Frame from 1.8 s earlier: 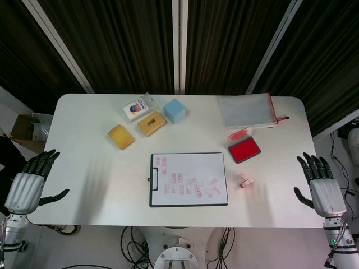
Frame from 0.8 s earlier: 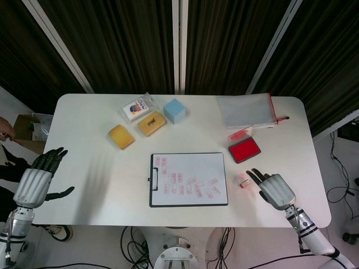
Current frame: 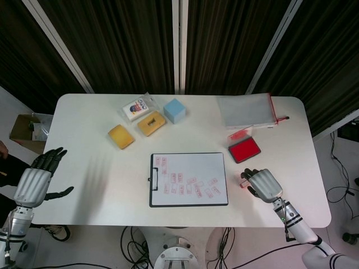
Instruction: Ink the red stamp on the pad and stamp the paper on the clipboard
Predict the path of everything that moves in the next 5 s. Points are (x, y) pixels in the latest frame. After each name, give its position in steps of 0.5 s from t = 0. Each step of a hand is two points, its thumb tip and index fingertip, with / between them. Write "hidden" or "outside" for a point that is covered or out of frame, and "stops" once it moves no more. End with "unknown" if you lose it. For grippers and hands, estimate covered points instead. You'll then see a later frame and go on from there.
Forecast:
small red and white stamp: (246, 183) (246, 183) (246, 183) (246, 181) (249, 166) (254, 150) (253, 148) (252, 147) (250, 147) (247, 147) (225, 166)
right robot hand: (248, 187)/(242, 176) (248, 186)/(243, 177) (247, 186)/(243, 179) (247, 185)/(243, 178) (249, 170)/(247, 163) (253, 153)/(251, 146) (251, 151)/(249, 144) (250, 151)/(248, 144) (248, 150)/(246, 144) (246, 150)/(243, 143) (225, 169)/(222, 163)

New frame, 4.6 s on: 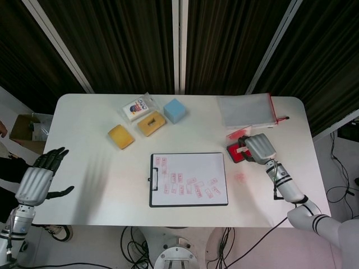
small red and white stamp: (244, 149) (220, 170) (212, 174) (207, 176) (207, 176) (206, 176) (206, 176) (206, 175) (212, 172) (234, 171) (243, 176)
left robot hand: (73, 187)/(68, 150) (69, 188)/(63, 151) (66, 188)/(59, 151) (64, 188)/(56, 152) (63, 188)/(55, 152) (62, 188)/(55, 152) (63, 188)/(55, 152) (62, 188)/(54, 151) (63, 188)/(54, 152) (66, 189)/(58, 152) (67, 188)/(60, 152)
right robot hand: (242, 152)/(240, 146) (221, 174)/(217, 167) (213, 177)/(208, 171) (207, 179)/(203, 173) (207, 179)/(203, 174) (206, 179)/(202, 173) (206, 178)/(202, 173) (205, 178)/(201, 172) (212, 175)/(209, 169) (234, 174)/(231, 168) (243, 179)/(241, 173)

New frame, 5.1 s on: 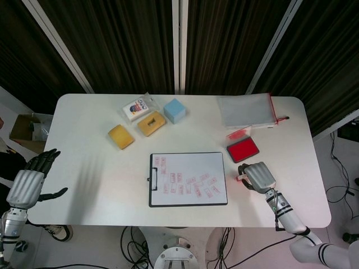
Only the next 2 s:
right robot hand: (243, 180)/(241, 174) (243, 181)/(241, 176) (265, 182)/(265, 168) (291, 183)/(295, 158) (312, 183)/(319, 150)

